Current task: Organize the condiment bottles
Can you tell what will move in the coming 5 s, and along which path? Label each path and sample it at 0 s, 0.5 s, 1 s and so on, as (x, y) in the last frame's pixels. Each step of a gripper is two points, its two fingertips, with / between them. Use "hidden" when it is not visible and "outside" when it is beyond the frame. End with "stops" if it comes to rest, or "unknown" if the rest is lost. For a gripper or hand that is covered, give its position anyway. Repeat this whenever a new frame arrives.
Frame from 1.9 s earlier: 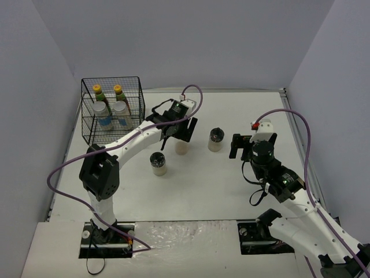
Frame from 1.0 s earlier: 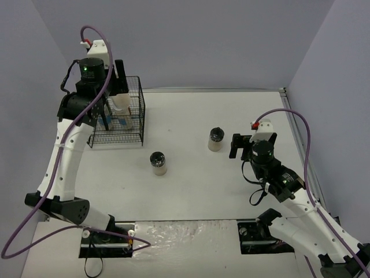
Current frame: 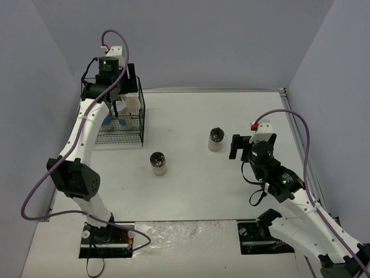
silver-lid spice jar: (131, 98) (129, 101) (131, 108) (131, 111) (132, 114) (132, 114) hidden (132, 114) stops
black-lid shaker jar: (158, 164) (158, 164) (158, 164) (158, 164) (158, 164) (158, 164) (158, 164) (158, 164) (158, 164) (150, 159) (119, 141)
robot's left gripper: (122, 86)/(136, 85) (120, 89)/(134, 88) (126, 97)/(139, 96) (127, 100)/(140, 99) (128, 104)/(142, 103) (127, 100)/(146, 99) (131, 112)/(153, 113) (146, 156)/(166, 159) (150, 156)/(169, 159) (152, 159)/(163, 160) (113, 136)/(126, 134)

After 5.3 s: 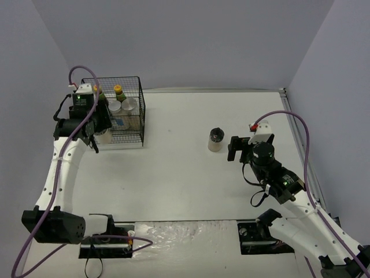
black-lid shaker jar: (102, 131) (96, 125) (98, 123) (101, 127) (102, 130) stops
black-lid shaker jar: (216, 140) (216, 140) (216, 140) (216, 140) (216, 140) (208, 142) (193, 146) (177, 150) (166, 153) (166, 153) (164, 151)
robot's left gripper: (94, 126)/(107, 123) (89, 118)/(101, 114) (90, 114)/(102, 112) (95, 122)/(106, 120) (91, 124)/(110, 119) (84, 126)/(105, 120) (109, 151)/(130, 151) (106, 152)/(127, 152) (113, 152)/(134, 152) (139, 142)/(159, 145) (155, 143)/(175, 147)
robot's right gripper: (229, 145)/(252, 143) (230, 145)/(252, 143) (230, 145)/(252, 144) (226, 147)/(248, 144) (208, 147)/(228, 141) (206, 139)/(225, 134) (202, 138)/(213, 134) (163, 152)/(171, 144) (161, 155)/(174, 141) (200, 146)/(221, 138) (227, 148)/(250, 146)

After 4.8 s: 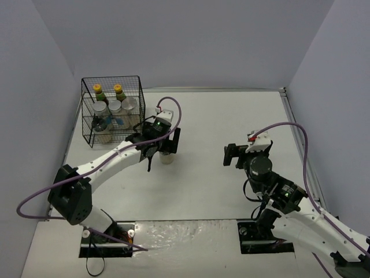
black-lid shaker jar: (166, 153) (157, 143) (148, 131) (125, 121) (122, 122) (125, 129) stops
robot's left gripper: (155, 142)/(174, 146) (160, 147)/(174, 150) (150, 138)/(162, 139) (114, 114)/(127, 113) (115, 118)/(127, 117) (120, 124)/(131, 123) (117, 127)/(134, 125) (93, 128)/(117, 123) (85, 162)/(109, 158) (85, 165)/(109, 161) (85, 165)/(109, 161)
robot's right gripper: (225, 148)/(248, 146) (227, 149)/(250, 148) (227, 150)/(250, 148) (227, 150)/(250, 148) (227, 150)/(250, 148) (227, 150)/(250, 148) (226, 151)/(249, 148) (231, 145)/(254, 142) (238, 143)/(262, 142) (246, 142)/(271, 143) (249, 142)/(274, 143)

